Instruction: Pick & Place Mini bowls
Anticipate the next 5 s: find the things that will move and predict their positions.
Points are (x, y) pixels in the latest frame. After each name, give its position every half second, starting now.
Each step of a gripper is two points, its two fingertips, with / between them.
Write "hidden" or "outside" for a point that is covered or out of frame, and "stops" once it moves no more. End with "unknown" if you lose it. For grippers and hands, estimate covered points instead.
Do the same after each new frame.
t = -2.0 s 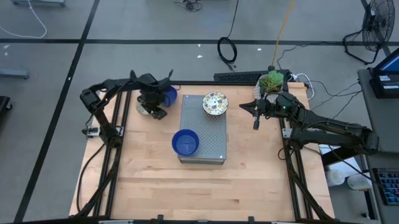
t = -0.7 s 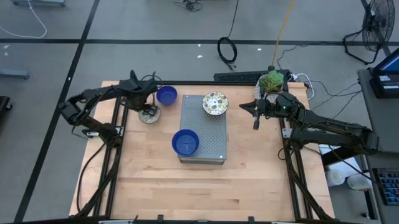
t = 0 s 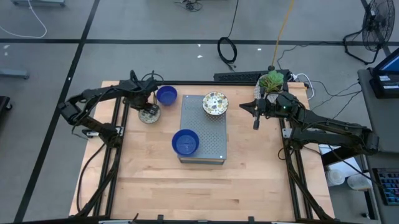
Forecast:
yellow bowl with patterned interior: (150, 114) (152, 110) (155, 100) (164, 84) (175, 77) (180, 76) (181, 77) (185, 79) (191, 82) (197, 86) (211, 90)
robot's left gripper: (141, 110)/(146, 112) (144, 110)/(145, 110) (146, 95)/(146, 95) (155, 75)/(155, 75) (164, 67)/(165, 67) (169, 68)/(169, 68) (171, 72)/(171, 72) (174, 77)/(176, 79) (179, 90)/(184, 97) (171, 88)/(177, 93) (171, 85)/(177, 90)
robot's right gripper: (240, 105)/(240, 105) (240, 105)/(240, 105) (240, 105)/(240, 105) (234, 102)/(234, 102) (217, 93)/(217, 93) (199, 88)/(200, 82) (190, 84)/(194, 76) (193, 76)/(194, 75) (194, 78)/(194, 78) (199, 76)/(199, 76) (217, 75)/(217, 75)

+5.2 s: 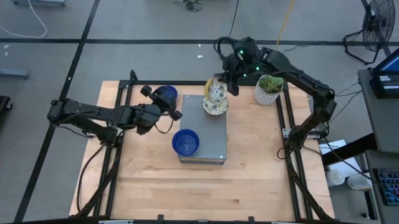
yellow bowl with patterned interior: (216, 91) (216, 100) stops
robot's left gripper: (171, 85)/(177, 90) (171, 85)/(177, 90) (172, 84)/(178, 90) (171, 85)/(177, 91) (171, 86)/(177, 92) (167, 82)/(173, 87) (154, 82)/(159, 84) (156, 93)/(161, 95) (155, 94)/(160, 96) (157, 95)/(158, 95) (157, 88)/(157, 88)
robot's right gripper: (218, 80)/(218, 80) (219, 92)/(219, 92) (220, 94)/(220, 94) (221, 92)/(222, 90) (215, 86)/(216, 83) (210, 88)/(210, 85) (212, 92)/(212, 88) stops

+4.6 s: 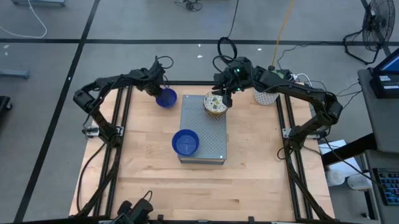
dark blue bowl: (166, 98) (169, 101) (173, 105) (178, 115) (176, 138) (180, 138) (171, 129) (159, 130) (157, 140) (160, 142) (161, 143)
robot's left gripper: (158, 94)/(159, 94) (157, 86)/(157, 86) (158, 86)/(158, 86) (173, 102)/(173, 102) (178, 123)/(178, 123) (182, 123)/(182, 124) (178, 118)/(178, 118) (152, 117)/(152, 117) (152, 128)/(152, 128) (157, 129)/(157, 130) (159, 130)/(159, 130)

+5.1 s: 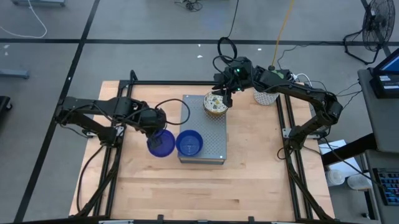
dark blue bowl: (161, 143) (159, 136) (166, 135) (179, 139) (186, 140) (187, 139) (189, 138) (190, 137) stops
robot's left gripper: (159, 130)/(159, 130) (155, 125)/(155, 125) (164, 119)/(164, 119) (183, 128)/(183, 128) (191, 127)/(191, 127) (192, 123)/(191, 126) (190, 120)/(190, 120) (193, 132)/(193, 132) (193, 129)/(193, 130) (179, 112)/(179, 113) (154, 118)/(154, 119)
robot's right gripper: (212, 93)/(213, 90) (212, 93)/(213, 90) (212, 93)/(213, 90) (212, 93)/(213, 90) (212, 93)/(213, 90) (212, 93)/(213, 90) (212, 93)/(213, 90) (212, 93)/(213, 90) (213, 94)/(213, 91) (215, 92)/(215, 89) (245, 100)/(245, 96)

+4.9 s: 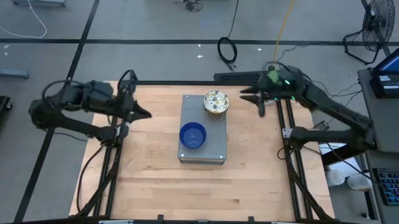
robot's left gripper: (153, 114)/(153, 115) (156, 126)/(155, 127) (153, 125)/(153, 126) (157, 122)/(157, 123) stops
robot's right gripper: (239, 96)/(239, 93) (258, 108)/(259, 104) (256, 105)/(258, 102) (254, 107)/(255, 105) stops

